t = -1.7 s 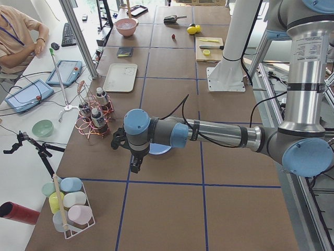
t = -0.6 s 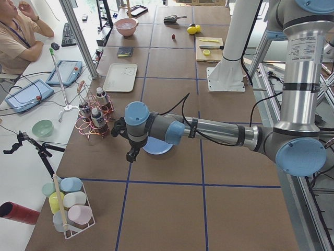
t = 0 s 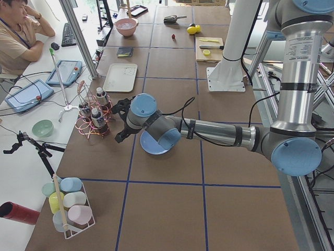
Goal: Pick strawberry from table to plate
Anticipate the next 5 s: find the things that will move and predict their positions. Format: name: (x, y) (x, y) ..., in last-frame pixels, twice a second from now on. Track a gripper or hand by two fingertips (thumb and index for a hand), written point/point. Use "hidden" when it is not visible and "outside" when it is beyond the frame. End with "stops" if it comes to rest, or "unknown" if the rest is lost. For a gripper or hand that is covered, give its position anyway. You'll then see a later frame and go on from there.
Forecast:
blue plate: (157, 142) (157, 141) (157, 140) (157, 138) (157, 135) (157, 132) (159, 120) (162, 103) (165, 86) (167, 78) (168, 77)
left gripper: (117, 142)/(119, 138) (128, 145)/(130, 141) (139, 147)/(140, 144) (151, 150)/(151, 147) (152, 148)/(152, 145) (153, 144)/(153, 141) (156, 132)/(156, 129) (159, 113)/(159, 110) (163, 95)/(163, 92) (165, 86)/(165, 83) (162, 87)/(162, 84)

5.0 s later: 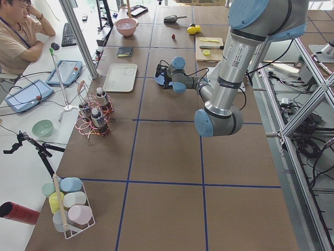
red strawberry: (173, 37) (173, 37) (173, 37) (173, 37) (173, 37) (173, 37) (173, 37) (173, 37) (173, 38) (169, 50) (165, 62)
left gripper: (164, 85)/(164, 82) (143, 106)/(143, 103) (121, 127)/(122, 124) (120, 150)/(123, 146) (125, 165)/(128, 161) stops
right gripper: outside outside (162, 13)/(163, 11) (166, 17)/(167, 16) (170, 25)/(171, 23) (173, 34)/(173, 32) (173, 35)/(173, 33) (173, 37)/(173, 34) (173, 39)/(173, 37) (169, 51)/(169, 49) (165, 64)/(165, 62)

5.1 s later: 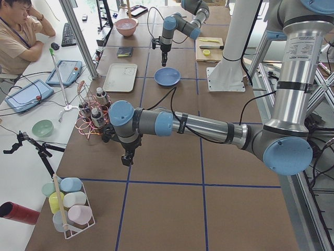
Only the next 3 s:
red strawberry: (164, 65) (166, 73) (166, 78) (162, 77) (159, 76) stops
right gripper: (164, 66)/(164, 64) (166, 74)/(166, 72) (164, 75)/(165, 73) (155, 59)/(156, 57) (147, 43)/(147, 41) (154, 27)/(155, 25) (161, 10)/(162, 9)
human hand on the right: (28, 12)/(27, 8) (29, 13)/(27, 10) (29, 14)/(27, 10) (27, 14)/(26, 10) (26, 13)/(24, 9) (26, 17)/(24, 13) (27, 21)/(24, 18)

